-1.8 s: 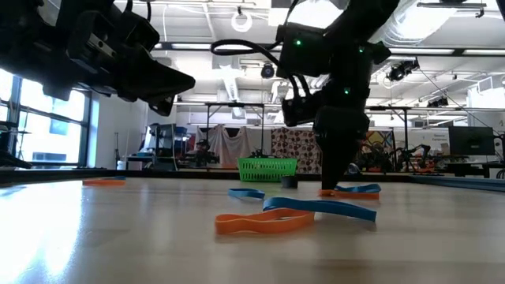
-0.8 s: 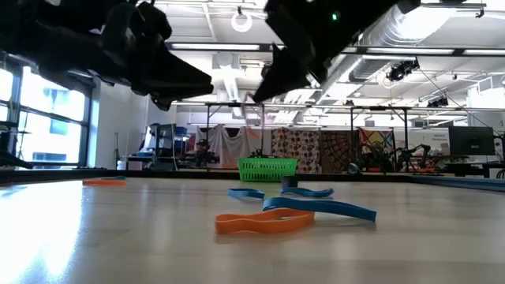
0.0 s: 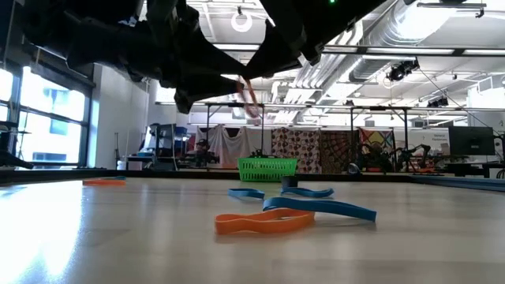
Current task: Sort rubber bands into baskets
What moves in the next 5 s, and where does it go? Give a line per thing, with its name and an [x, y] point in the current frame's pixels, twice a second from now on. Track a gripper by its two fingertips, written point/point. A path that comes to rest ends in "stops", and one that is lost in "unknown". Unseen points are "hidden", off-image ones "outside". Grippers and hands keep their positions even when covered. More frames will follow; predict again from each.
orange rubber band: [248, 97] [245, 92] [252, 99] [249, 99] [251, 98] [223, 79] [129, 33] hidden hidden hidden hidden
robot's left gripper: [242, 86]/[244, 72] [242, 86]/[242, 85] [241, 84]/[241, 76] [241, 91]/[243, 77] [248, 88]/[251, 73] [239, 81]/[239, 80] [132, 17]/[132, 17] outside outside outside outside
robot's right gripper: [245, 76]/[245, 76] [245, 75]/[245, 75] [246, 75]/[246, 75] [246, 75]/[246, 75] [246, 74]/[246, 74] [245, 74]/[247, 74] [254, 64]/[261, 65] [271, 83]/[274, 83] [274, 88]/[277, 88] [292, 99]/[295, 98] [383, 118]/[380, 114]

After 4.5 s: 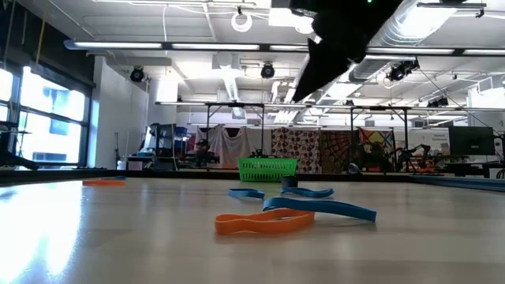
robot's left gripper: outside outside outside outside outside outside [54, 39]/[52, 37] [110, 63]/[109, 62] [131, 79]/[130, 77] [144, 113]/[143, 112] [195, 108]/[194, 108]
robot's right gripper: [292, 99]/[295, 98] [383, 118]/[380, 114] outside/[482, 152] outside outside outside [501, 116]/[501, 116] outside outside outside outside

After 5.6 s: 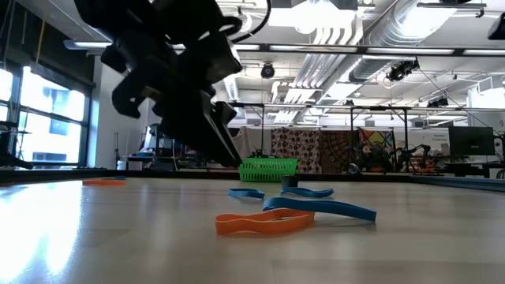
blue rubber band: [246, 193] [243, 193] [250, 157] [272, 112] [274, 91] hidden hidden hidden hidden hidden hidden
robot's left gripper: [236, 163]/[229, 163] [246, 191]/[241, 194] [256, 157]/[255, 157] [277, 91]/[277, 91] [287, 66]/[287, 66] [288, 51]/[287, 48] [293, 35]/[290, 27] [279, 39]/[276, 31] [256, 35]/[251, 28] [245, 52]/[241, 45] [242, 28]/[237, 20]
robot's right gripper: outside [494, 77]/[476, 87] [374, 54]/[367, 61] [310, 72]/[309, 71] [296, 69]/[293, 67] [297, 70]/[297, 70] [397, 39]/[397, 39] outside outside outside outside

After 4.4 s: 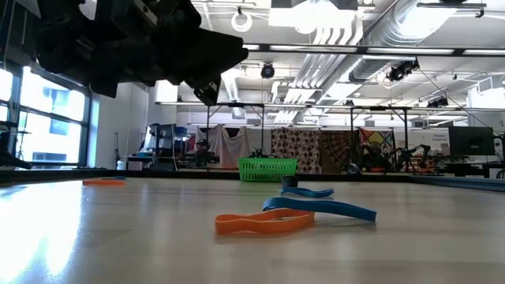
small black cap: [290, 182] [290, 182] [290, 182] [290, 182] [289, 182] [288, 181] [287, 180] [276, 152] [275, 147] hidden hidden
robot's left gripper: [245, 52]/[240, 45] [243, 37]/[238, 29] [218, 52]/[215, 47] [188, 53]/[184, 48] [188, 67]/[185, 63] [189, 72]/[186, 67] [189, 72]/[186, 67] [190, 74]/[187, 70] [190, 76]/[187, 72] [189, 109]/[188, 106] [175, 156]/[176, 156]
robot's right gripper: outside outside outside [369, 97]/[369, 97] [285, 154]/[285, 154] [284, 164]/[292, 162] [290, 183]/[296, 181] [272, 144]/[272, 144] [281, 143]/[281, 143] [280, 157]/[281, 157] [277, 143]/[285, 143]

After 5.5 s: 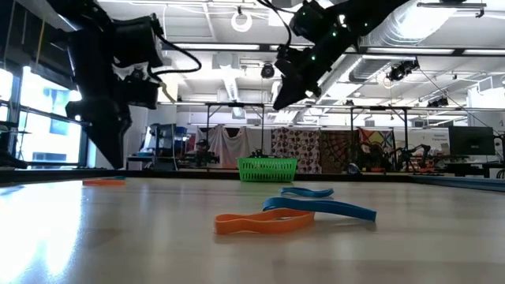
blue rubber band: [307, 192] [307, 192] [307, 192] [307, 192] [307, 192] [307, 192] [307, 192] [307, 192] [307, 192] [307, 192] [321, 184]
orange rubber band: [104, 182] [104, 182] [104, 182] [112, 175] hidden hidden hidden hidden hidden hidden hidden
robot's left gripper: [121, 167]/[120, 167] [118, 170]/[116, 171] [112, 184]/[111, 184] [112, 180]/[112, 180] [102, 115]/[102, 115] outside outside outside outside outside outside
robot's right gripper: [275, 108]/[276, 108] [267, 102]/[268, 103] [265, 101]/[267, 102] [269, 102]/[271, 103] [306, 78]/[307, 79] [315, 58]/[315, 59] [321, 54]/[321, 55] [315, 89]/[315, 90] [315, 145]/[316, 149] [318, 188]/[319, 183] [330, 195]/[329, 194]

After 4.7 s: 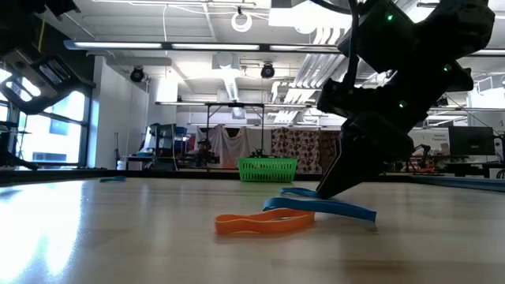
blue rubber band: [307, 192] [331, 179] [420, 88] hidden hidden hidden hidden hidden hidden hidden hidden
blue rubber band: [113, 179] [113, 179] [113, 179] [113, 179] [113, 179] [113, 179] [113, 179] [113, 179] [113, 179] [125, 169] [179, 128]
robot's left gripper: outside [23, 45]/[23, 44] [104, 87]/[104, 87] [144, 112]/[144, 112] [162, 125]/[162, 125] [155, 137]/[155, 137] [143, 150]/[143, 150] [118, 163]/[119, 163] [110, 181]/[110, 183] [119, 171]/[119, 171] [172, 132]/[172, 132]
robot's right gripper: [322, 201]/[322, 196] [344, 174]/[344, 174] [412, 66]/[412, 66] outside outside outside outside [405, 84]/[405, 84] [356, 84]/[356, 84] [363, 82]/[363, 82] [304, 98]/[304, 98]

